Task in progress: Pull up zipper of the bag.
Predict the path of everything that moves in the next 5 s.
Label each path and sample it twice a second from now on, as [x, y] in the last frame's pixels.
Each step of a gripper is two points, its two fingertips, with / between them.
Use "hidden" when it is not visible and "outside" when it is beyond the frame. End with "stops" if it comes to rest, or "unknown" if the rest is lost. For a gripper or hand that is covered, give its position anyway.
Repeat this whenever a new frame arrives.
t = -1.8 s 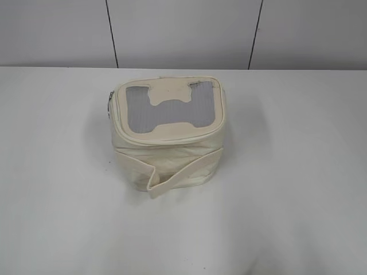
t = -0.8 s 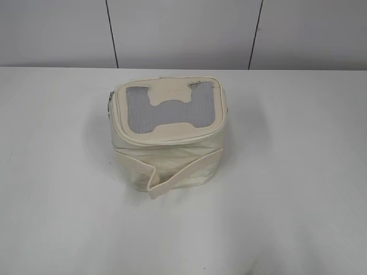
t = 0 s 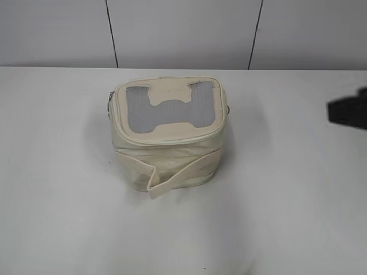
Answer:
metal zipper pull with ring: [110, 105] [110, 105] [110, 105] [109, 105] [109, 105] [109, 105] [110, 103] [109, 94] [111, 98] stops
robot's left gripper: outside outside outside outside [2, 42]/[11, 42] [63, 80]/[72, 85] [104, 102]/[113, 116] [98, 86]/[108, 97] [103, 94]/[111, 105] [114, 99]/[120, 107] [117, 105]/[117, 105]
robot's right gripper: [344, 119]/outside [193, 42]/[203, 38] [144, 74]/[152, 69] [146, 88]/[149, 86] stops

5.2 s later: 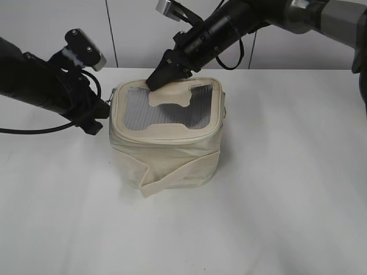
metal zipper pull with ring: [109, 100] [104, 107] [97, 121] [102, 139] [141, 153] [174, 155] [172, 157] [169, 158] [171, 160] stops
robot's left gripper: [112, 112]/[112, 112] [101, 116]/[101, 116] [91, 133]/[91, 133] [95, 157]/[95, 157] [150, 172]/[150, 172] [181, 165]/[181, 165] [148, 143]/[160, 156] [128, 57]/[139, 62] [182, 57]/[189, 62] [190, 80]/[196, 87] [192, 87]/[192, 88]
robot's right gripper: [148, 88]/[149, 87] [147, 87]/[148, 87] [146, 87]/[147, 87] [144, 87]/[145, 87] [145, 86]/[146, 87] [145, 86]/[146, 86] [166, 59]/[178, 63] [223, 53]/[234, 59] [235, 89]/[247, 92] [236, 113]/[248, 113] [236, 113]/[247, 110]

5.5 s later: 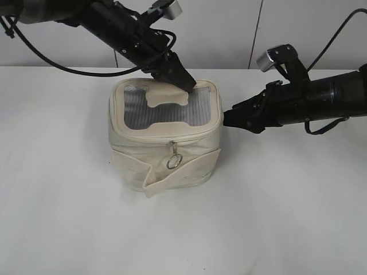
metal zipper pull with ring: [174, 156] [174, 156] [174, 156] [174, 156] [174, 155] [175, 156] [176, 157] [166, 154] [157, 152] [157, 156] [158, 156]
metal zipper pull with ring: [223, 113] [223, 114] [223, 116] [222, 116] [221, 117] [225, 125] [230, 135] [192, 143] [158, 151] [165, 159] [166, 159]
robot's left gripper: [192, 87]/[193, 88] [192, 87]/[193, 88] [192, 87]/[192, 88] [191, 87]/[192, 88] [191, 87]/[192, 88] [191, 87]/[191, 88] [191, 87]/[192, 87] [192, 86]/[193, 86] [192, 84]/[196, 86] [145, 36]/[154, 36] [60, 70]/[72, 72]
robot's right gripper: [222, 118]/[232, 111] [224, 118]/[235, 110] [219, 125]/[230, 117] [208, 119]/[220, 111] [209, 114]/[209, 114] [224, 124]/[224, 124] [232, 148]/[232, 148] [184, 167]/[185, 167] [147, 172]/[154, 168] [229, 146]/[251, 144] [307, 172]/[333, 169]

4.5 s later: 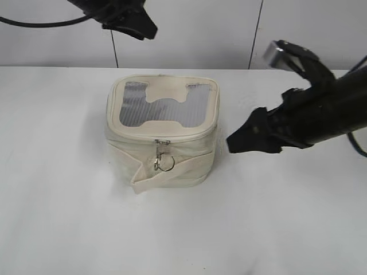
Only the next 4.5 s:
robot's left gripper: [149, 36]/[158, 36] [65, 67]/[78, 69] outside stops
robot's right gripper: [225, 146]/[247, 144] [303, 172]/[329, 170] outside outside stops

